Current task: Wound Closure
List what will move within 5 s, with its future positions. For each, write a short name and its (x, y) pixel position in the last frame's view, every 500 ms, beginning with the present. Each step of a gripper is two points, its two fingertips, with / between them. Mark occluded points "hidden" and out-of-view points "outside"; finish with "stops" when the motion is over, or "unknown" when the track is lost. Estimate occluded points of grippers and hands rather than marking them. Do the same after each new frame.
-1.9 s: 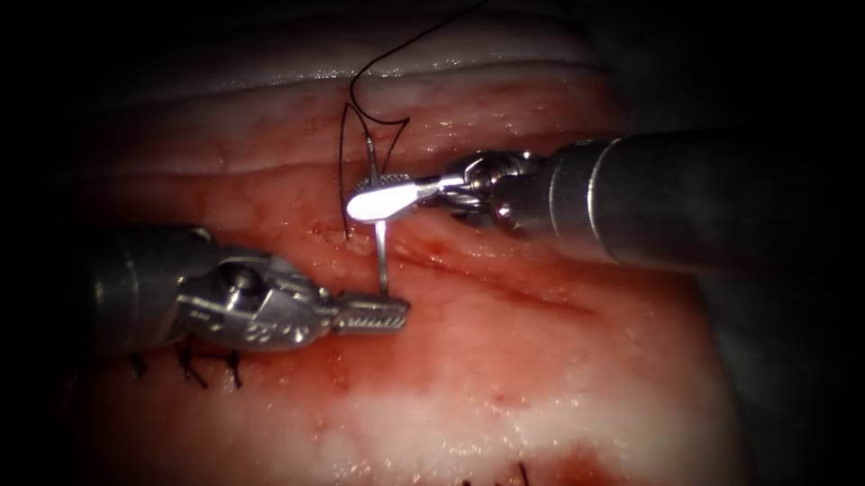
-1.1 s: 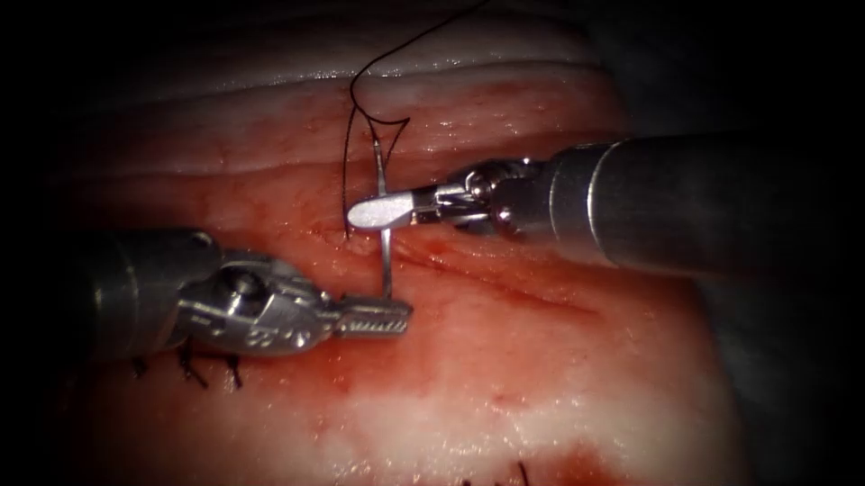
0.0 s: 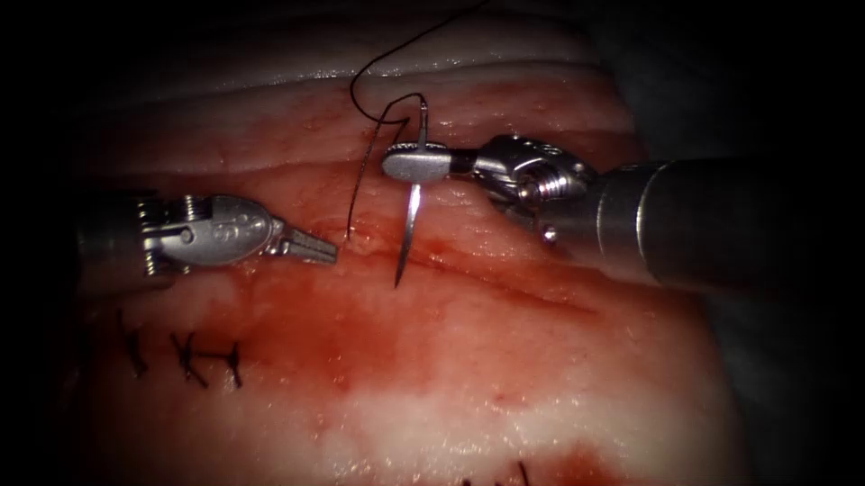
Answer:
curved suture needle: (414, 194) (414, 203) (400, 212) (380, 213) (358, 216) (355, 220) (349, 231) (346, 234) stops
black suture thread: (384, 108) (383, 112) (378, 116) stops
left gripper: (337, 248)/(334, 261) (341, 240)/(341, 249) (339, 235)/(337, 246) (339, 255)/(322, 275) (334, 247)/(314, 282) (326, 241)/(308, 280) (308, 221)/(299, 273) (306, 284)/(305, 329) (297, 322)/(297, 363) (300, 323)/(300, 359) (298, 329)/(298, 363)
right gripper: (387, 153)/(383, 166) (387, 158)/(383, 172) (372, 162)/(368, 177) (359, 161)/(354, 177) (346, 154)/(339, 171) (344, 161)/(337, 179) (335, 180)/(326, 199) (332, 183)/(322, 201) (330, 172)/(319, 190) stops

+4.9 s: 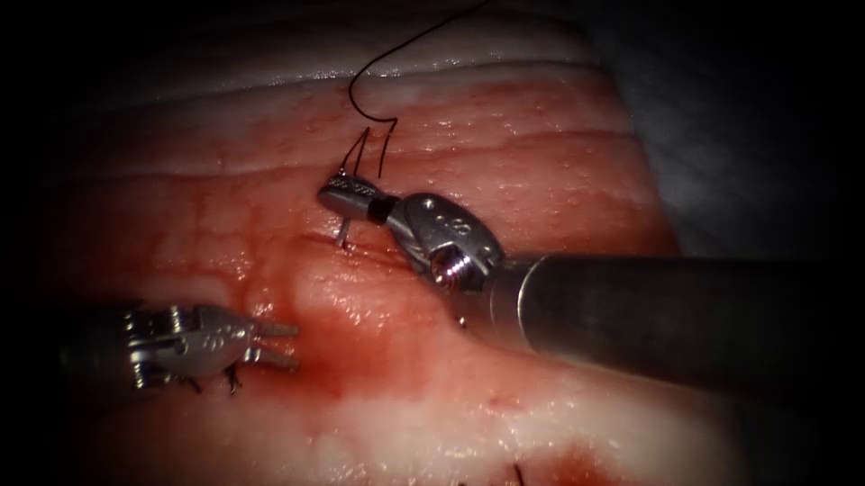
curved suture needle: (342, 234) (342, 238) (338, 242) (321, 254) (298, 270) (309, 265) (330, 255) (332, 254) (325, 251) (295, 274) (323, 263)
left gripper: (297, 329)/(297, 364) (301, 328)/(301, 358) (299, 326)/(301, 357) (294, 326)/(300, 356) (286, 326)/(294, 355) (279, 319)/(282, 349) (270, 312)/(269, 339) (268, 314)/(266, 340) (267, 298)/(266, 319) (268, 278)/(266, 301) (277, 282)/(265, 317)
right gripper: (330, 178)/(319, 196) (331, 175)/(323, 190) (324, 186)/(317, 198) (306, 210)/(300, 220) (282, 239)/(276, 248) (303, 225)/(288, 244) (346, 203)/(314, 238) (352, 179)/(322, 205) (335, 177)/(323, 192) (303, 220)/(296, 229) (349, 190)/(337, 208)

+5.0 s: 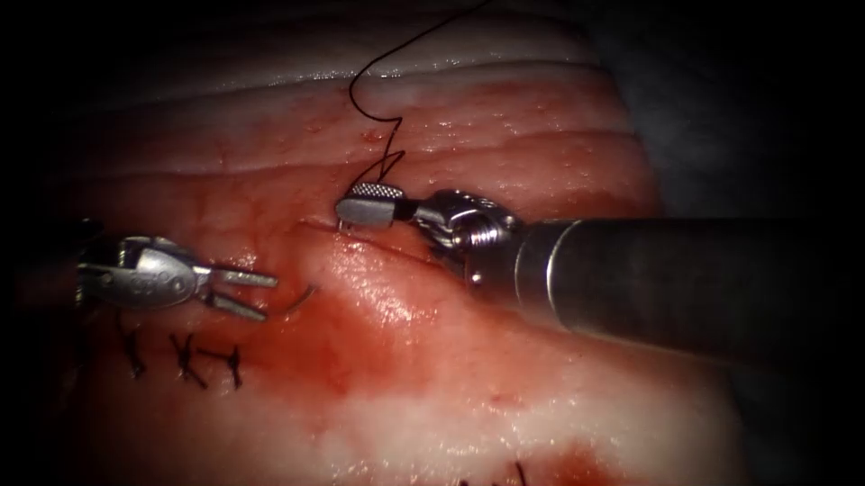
curved suture needle: (323, 263) (323, 265) (321, 286) (285, 284) (217, 273) (170, 280) (168, 256) (121, 275) (102, 286) (91, 299) (79, 243)
black suture thread: (383, 121) (383, 121) (369, 138) (367, 153) (363, 169) (357, 178) (343, 181) (321, 193) (312, 197) (300, 230) (289, 222)
left gripper: (277, 282)/(265, 317) (308, 271)/(292, 321) (320, 294)/(309, 324) (295, 295)/(286, 314) (239, 286)/(227, 302) (192, 299)/(180, 323) (145, 287)/(139, 324) (86, 317)/(84, 347) (70, 340)/(65, 370) (64, 352)/(58, 377) outside
right gripper: (349, 190)/(337, 208) (391, 207)/(376, 224) (414, 202)/(402, 218) (421, 205)/(412, 218) (376, 229)/(364, 260) (332, 241)/(316, 311) (322, 257)/(311, 322) (312, 263)/(302, 307) (305, 275)/(301, 293) (261, 359)/(258, 370) (271, 318)/(255, 377)

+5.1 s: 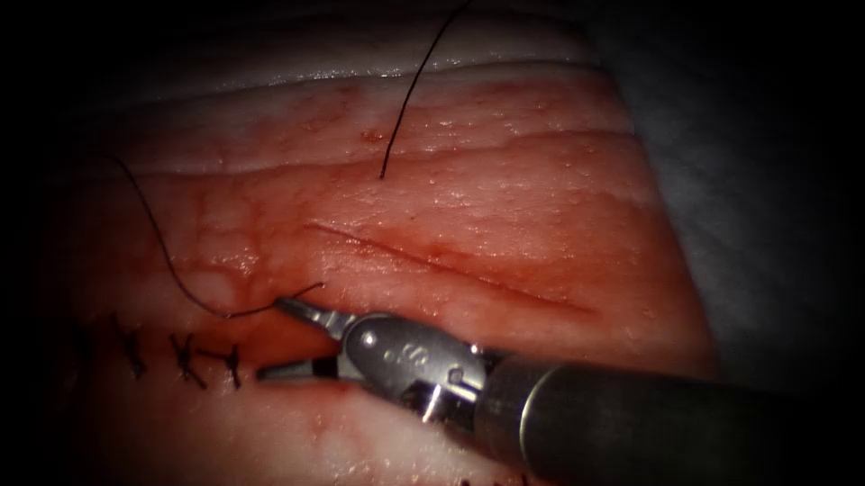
curved suture needle: (77, 228) (72, 188) (87, 174) (114, 194) (122, 208) (112, 178) hidden hidden hidden hidden (41, 113)
black suture thread: (286, 219) (286, 208) (293, 222) (296, 267) (285, 282) (282, 274) (282, 282) (284, 300) (259, 294) (224, 273) (224, 273)
left gripper: outside (9, 224)/(11, 258) (57, 200)/(60, 230) (119, 206)/(121, 232) (125, 220)/(127, 245) (118, 184)/(120, 210) outside outside outside outside outside
right gripper: (276, 302)/(257, 374) (307, 261)/(296, 300) (314, 324)/(311, 335) (313, 413)/(308, 440) (307, 397)/(300, 452) (310, 300)/(306, 366) outside outside outside (314, 365)/(315, 423) (319, 275)/(318, 288)

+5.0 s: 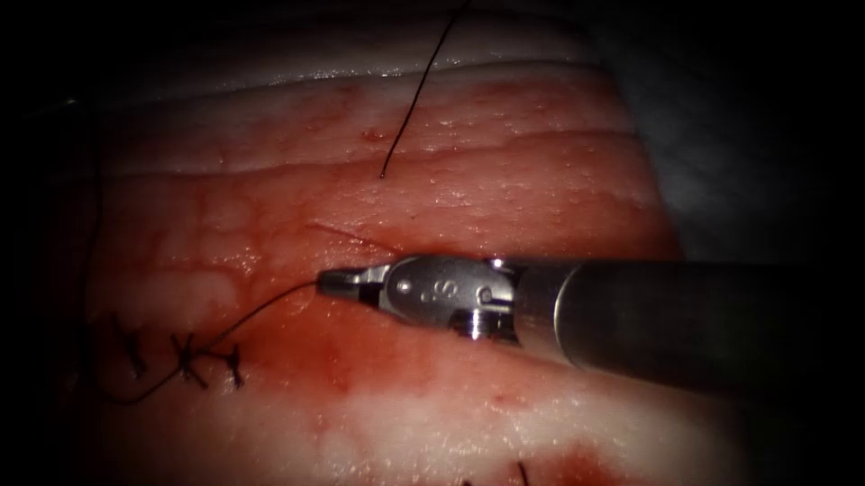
curved suture needle: (41, 113) (46, 116) (57, 124) (59, 128) (57, 127) hidden hidden (27, 66) (44, 83) (65, 104) (76, 115)
black suture thread: (224, 273) (229, 287) (249, 316) (250, 328) (251, 328) (252, 329) (254, 329) (255, 336) stops
right gripper: (319, 275)/(318, 288) (323, 338)/(322, 350) (350, 470)/(350, 482) outside (324, 240)/(326, 316) (330, 282)/(331, 337) (340, 352)/(340, 372) outside outside outside (322, 269)/(331, 336)

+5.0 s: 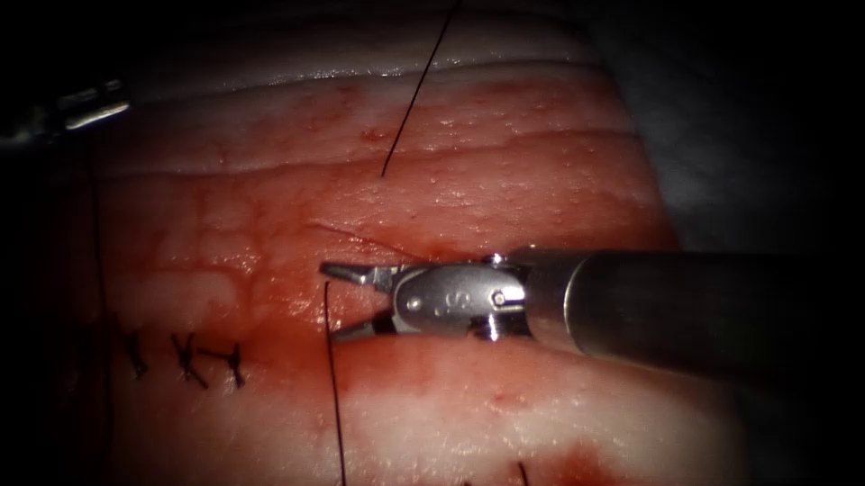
black suture thread: (255, 337) (256, 339) (258, 343) (260, 347) (278, 342) (294, 333) (301, 342) (293, 339) (292, 338) (293, 339) (277, 343)
right gripper: (322, 269)/(331, 336) (333, 302)/(334, 314) (346, 321)/(346, 333) outside outside (401, 384)/(424, 456) (533, 403)/(545, 460) (581, 248)/(582, 346) (381, 223)/(383, 299) (315, 271)/(319, 306) (349, 324)/(350, 337)

